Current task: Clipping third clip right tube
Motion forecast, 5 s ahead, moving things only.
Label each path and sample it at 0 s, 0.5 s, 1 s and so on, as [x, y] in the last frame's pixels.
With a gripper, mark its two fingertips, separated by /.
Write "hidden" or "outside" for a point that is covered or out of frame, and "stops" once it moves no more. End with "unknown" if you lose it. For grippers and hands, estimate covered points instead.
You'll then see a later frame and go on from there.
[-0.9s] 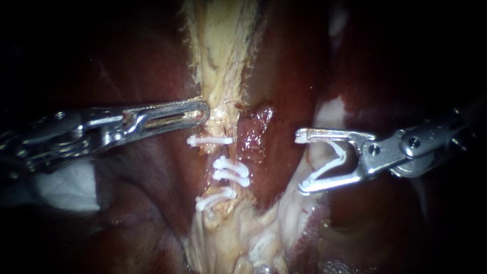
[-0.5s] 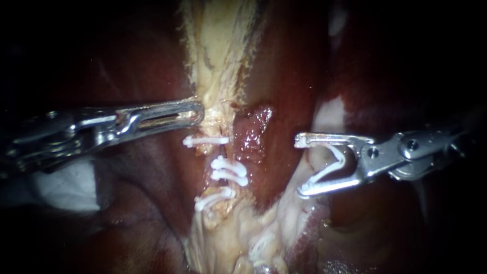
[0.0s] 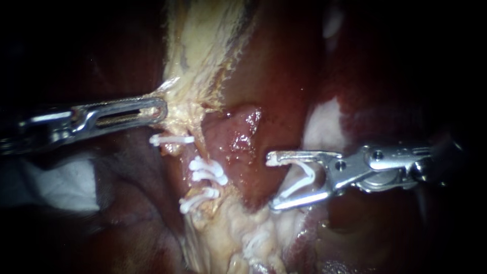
white surgical clip: [293, 180] [257, 159] [230, 161] [211, 164] [205, 170] [200, 170] [198, 166] [196, 161] [193, 156] [190, 150] [187, 143]
left gripper: [164, 101]/[167, 110] [161, 115]/[164, 123] [160, 115]/[164, 123] [160, 115]/[164, 123] [160, 113]/[164, 121] [161, 111]/[165, 119] [161, 108]/[164, 116] [160, 105]/[163, 114] stops
right gripper: [267, 158]/[271, 206] [235, 139]/[233, 182] [214, 140]/[205, 183] [198, 144]/[186, 186] [190, 149]/[182, 192] [185, 149]/[178, 192] [183, 146]/[176, 188] [180, 143]/[173, 184] [177, 140]/[170, 177] [171, 140]/[167, 164] [165, 139]/[163, 151]

